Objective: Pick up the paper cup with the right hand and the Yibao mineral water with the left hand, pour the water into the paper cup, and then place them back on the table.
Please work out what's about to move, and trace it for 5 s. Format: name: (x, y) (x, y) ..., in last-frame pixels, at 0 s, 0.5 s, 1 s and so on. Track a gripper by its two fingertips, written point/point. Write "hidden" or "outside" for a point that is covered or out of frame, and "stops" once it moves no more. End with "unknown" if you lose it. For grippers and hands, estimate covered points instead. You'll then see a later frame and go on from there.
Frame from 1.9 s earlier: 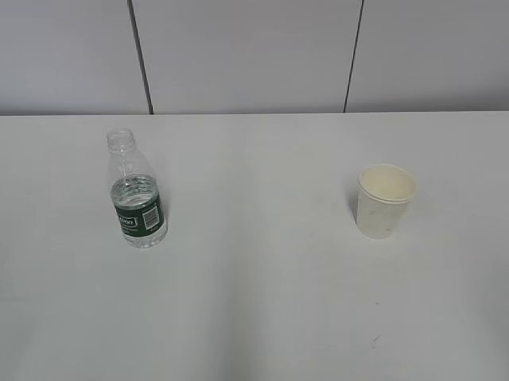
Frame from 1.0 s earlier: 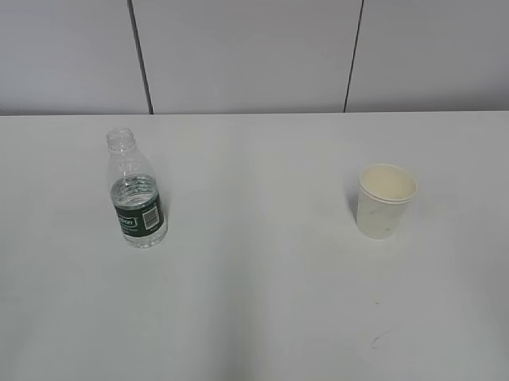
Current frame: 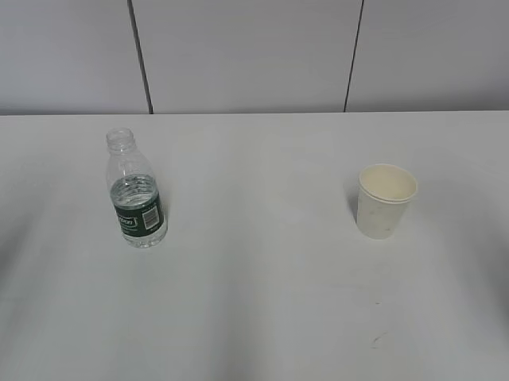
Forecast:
robot's left gripper: outside outside outside outside/(24, 146) (14, 175)/(56, 183) (30, 180)/(68, 189) (62, 197)/(94, 209) (73, 213)/(104, 226) stops
robot's right gripper: outside outside outside outside outside (485, 172)/outside (425, 231)/(463, 221) (427, 245)/(465, 237) (418, 245)/(455, 235) (401, 238)/(445, 226) (380, 229)/(419, 222)

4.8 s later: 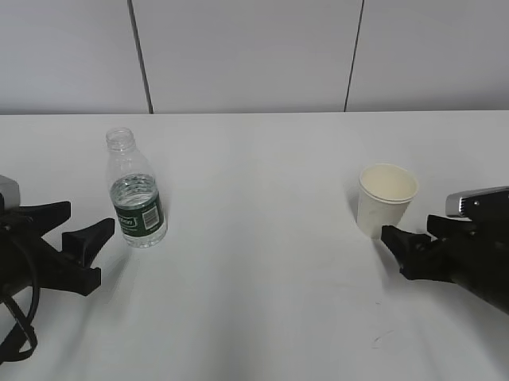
white paper cup: (385, 201) (385, 199) (378, 195) (371, 191) (366, 188) (363, 187) (360, 188) (355, 191) (353, 192) (351, 194) (340, 202)
robot's left gripper: (76, 214)/(106, 227) (76, 214)/(106, 227) (76, 214)/(106, 227) (76, 214)/(106, 227) (76, 214)/(106, 227) (76, 214)/(106, 227) (86, 217)/(114, 232) (93, 193)/(130, 211) (119, 190)/(154, 206) (133, 193)/(159, 204) (141, 196)/(161, 205)
robot's right gripper: (388, 234)/(428, 225) (374, 218)/(411, 211) (361, 204)/(396, 197) (351, 205)/(384, 198) (349, 199)/(382, 192) (348, 198)/(375, 191) (347, 199)/(371, 193) (342, 203)/(365, 195) (340, 204)/(363, 196) (340, 205)/(363, 196) (330, 216)/(351, 204)

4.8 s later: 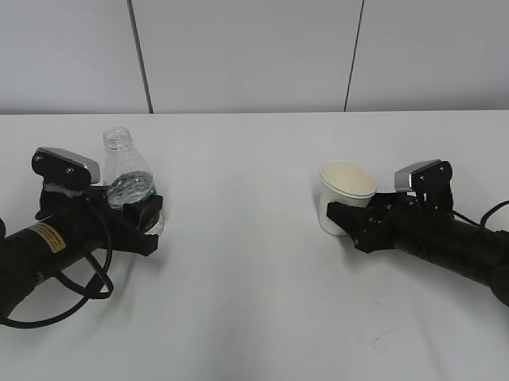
clear water bottle with green label: (132, 190) (140, 186) (145, 183) (140, 183) (139, 183) (149, 178) (149, 173) (144, 171) (141, 169) (138, 166) (137, 163)
white paper cup: (346, 198) (327, 212) (304, 224) (265, 230) (241, 233) (239, 231) (239, 229) (239, 229) (239, 234) stops
robot's left gripper: (137, 194)/(157, 203) (147, 195)/(166, 206) (153, 189)/(171, 203) (144, 186)/(162, 203) (132, 181)/(148, 200) (147, 178)/(160, 201) (144, 177)/(152, 202) (143, 166)/(148, 192) (140, 163)/(143, 190) (136, 157)/(137, 185) (137, 151)/(136, 178)
robot's right gripper: (334, 211)/(355, 201) (321, 228)/(339, 213) (294, 245)/(310, 227) (259, 248)/(273, 226) (235, 249)/(249, 227) (235, 248)/(249, 226) (237, 246)/(250, 224) (237, 246)/(251, 225) (237, 251)/(250, 229) stops

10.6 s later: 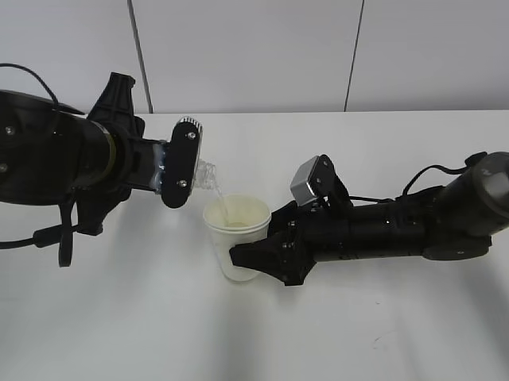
clear water bottle with green label: (139, 163) (139, 162) (139, 161) (139, 161) (139, 162) (144, 163) (151, 165) (157, 167) (158, 154) (152, 129) (134, 106)
white paper cup: (238, 237) (238, 237) (238, 237) (238, 237) (238, 237) (238, 237) (238, 237) (238, 237) (238, 237) (239, 234) (242, 223)
robot's left gripper: (134, 141)/(128, 167) (134, 141)/(128, 166) (134, 140)/(128, 166) (134, 137)/(128, 162) (134, 138)/(128, 163) (136, 149)/(133, 174) (141, 162)/(146, 187) (153, 172)/(167, 192) (152, 165)/(170, 179) (152, 142)/(171, 151) (128, 104)/(144, 112)
robot's right gripper: (236, 254)/(248, 231) (236, 254)/(248, 231) (236, 254)/(248, 232) (236, 254)/(248, 232) (236, 254)/(248, 232) (236, 255)/(248, 232) (236, 255)/(248, 232) (236, 255)/(249, 232) (236, 255)/(249, 232) (236, 253)/(249, 231) (237, 237)/(252, 218)

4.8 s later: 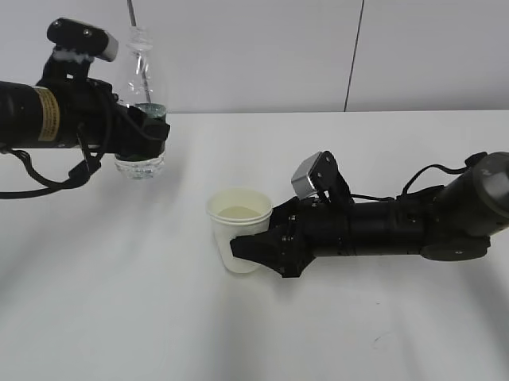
clear water bottle with green label: (141, 108) (127, 104) (124, 112) (131, 131) (132, 137) stops
white paper cup: (240, 229) (244, 215) (252, 200) (264, 184) (296, 168) (317, 164) (339, 155) (354, 150) (363, 152) (362, 155) (362, 158)
robot's left gripper: (146, 122)/(163, 130) (124, 106)/(140, 113) (140, 134)/(155, 141) (141, 146)/(155, 153) (139, 143)/(155, 151) (142, 150)/(158, 157) (142, 149)/(157, 157) (141, 149)/(157, 157) (140, 146)/(156, 153) stops
robot's right gripper: (236, 246)/(250, 225) (238, 229)/(254, 212) (242, 210)/(260, 197) (248, 194)/(268, 185) (284, 177)/(304, 171) (307, 176)/(327, 170) (328, 165)/(350, 157) (343, 160)/(367, 154) (350, 160)/(375, 156) (351, 167)/(376, 163) (350, 170)/(375, 165)

